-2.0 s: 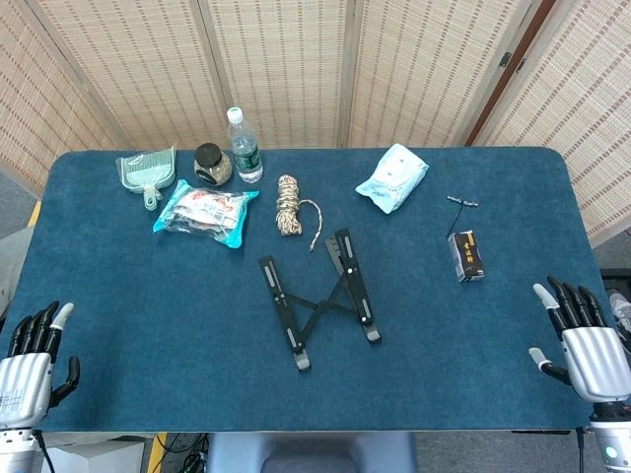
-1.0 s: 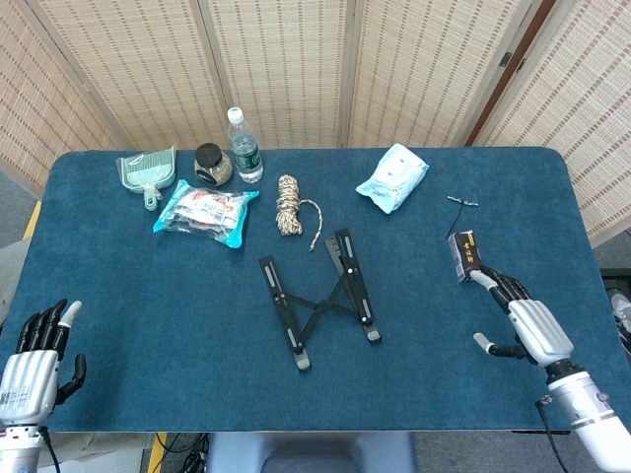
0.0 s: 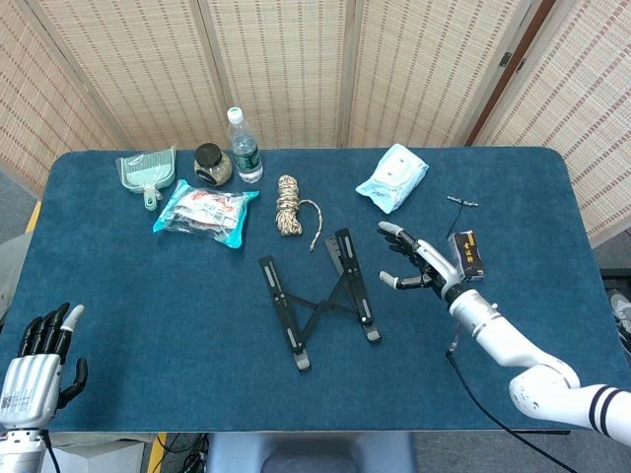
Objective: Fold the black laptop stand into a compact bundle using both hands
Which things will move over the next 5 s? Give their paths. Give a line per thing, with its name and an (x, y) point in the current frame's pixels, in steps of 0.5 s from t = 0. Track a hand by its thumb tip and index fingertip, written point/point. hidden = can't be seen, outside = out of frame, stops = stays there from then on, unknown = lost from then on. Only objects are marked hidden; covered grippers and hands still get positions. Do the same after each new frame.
black folding laptop stand: (321, 299) (321, 299) (321, 301) (322, 306) (324, 311) (324, 313) stops
left robot hand: (82, 361)/(80, 307) (81, 362)/(79, 309) (81, 363)/(79, 309) (85, 360)/(84, 308) (88, 361)/(88, 309) (87, 362)/(87, 310) (87, 363)/(87, 310) (88, 362)/(88, 310) (91, 361)/(91, 310) (98, 360)/(101, 309) (124, 358)/(135, 310)
right robot hand: (383, 275)/(381, 225) (352, 263)/(351, 218) (343, 255)/(341, 216) (358, 278)/(345, 231) (373, 309)/(351, 259) (376, 327)/(352, 271) (372, 336)/(351, 270) (373, 342)/(353, 280) (378, 346)/(359, 286) (383, 344)/(367, 284) (390, 336)/(375, 272)

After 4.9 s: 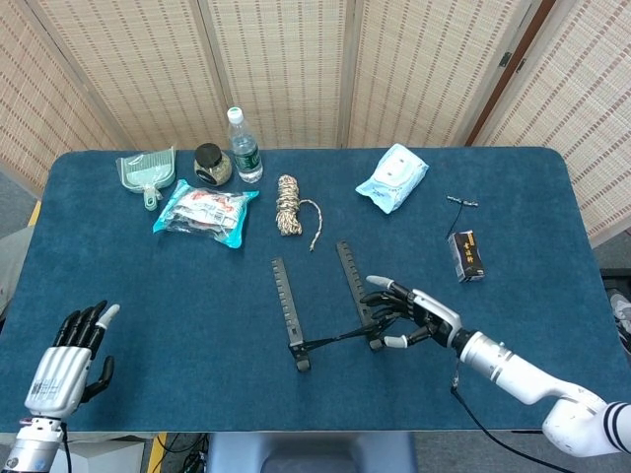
left robot hand: (109, 358)/(116, 307) (163, 360)/(186, 316) (208, 364)/(238, 326) (241, 368)/(273, 333) (261, 373)/(293, 339) (270, 378)/(302, 344) (255, 365)/(285, 330) (216, 342)/(240, 301) (178, 332)/(197, 286) (169, 328)/(189, 283) (178, 319)/(198, 275)
right robot hand: (385, 341)/(369, 279) (404, 321)/(392, 252) (414, 316)/(405, 244) (420, 316)/(413, 246) (426, 318)/(419, 248) (430, 319)/(423, 249) (426, 321)/(419, 250) (412, 323)/(403, 253) (387, 313)/(380, 245) (375, 295)/(370, 226) (388, 297)/(373, 229)

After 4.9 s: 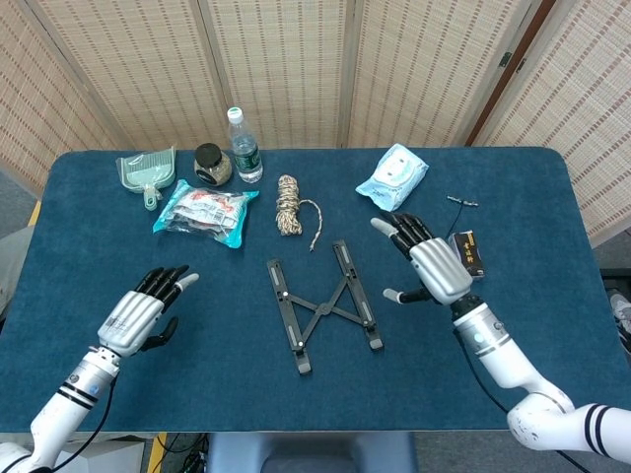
black folding laptop stand: (324, 306) (324, 306) (324, 306) (322, 306) (314, 305) (305, 302) (300, 301) (298, 300) stops
left robot hand: (175, 318)/(196, 276) (192, 321)/(212, 271) (206, 316)/(224, 266) (211, 315)/(228, 265) (220, 314)/(236, 265) (231, 312)/(246, 262) (240, 309)/(254, 259) (245, 306)/(259, 256) (253, 305)/(266, 256) (261, 307)/(274, 258) (268, 309)/(283, 260)
right robot hand: (385, 293)/(374, 222) (406, 327)/(370, 273) (398, 327)/(360, 280) (382, 325)/(346, 279) (365, 325)/(330, 280) (353, 325)/(319, 281) (347, 325)/(313, 281) (344, 325)/(309, 282) (341, 324)/(306, 282) (336, 322)/(301, 281) (328, 322)/(290, 281)

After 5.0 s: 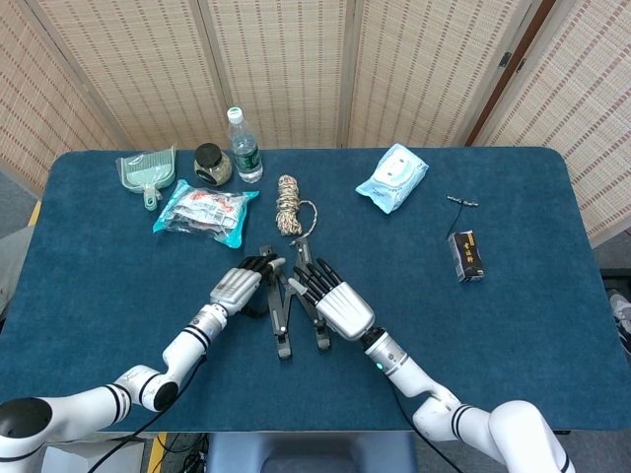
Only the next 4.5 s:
black folding laptop stand: (295, 299) (293, 299) (293, 299) (293, 299) (293, 299) (293, 299) (293, 299) (284, 296) (280, 297) (279, 298)
left robot hand: (268, 309)/(283, 260) (270, 311)/(286, 263) (230, 301)/(241, 247) (199, 301)/(206, 247) (189, 301)/(192, 246) (185, 301)/(188, 247) stops
right robot hand: (328, 322)/(290, 281) (324, 324)/(284, 283) (334, 324)/(288, 286) (319, 320)/(280, 302) (307, 319)/(270, 310) (304, 318)/(267, 313) (302, 318)/(264, 313) (295, 318)/(256, 312) (292, 318)/(255, 313) (293, 319)/(253, 308)

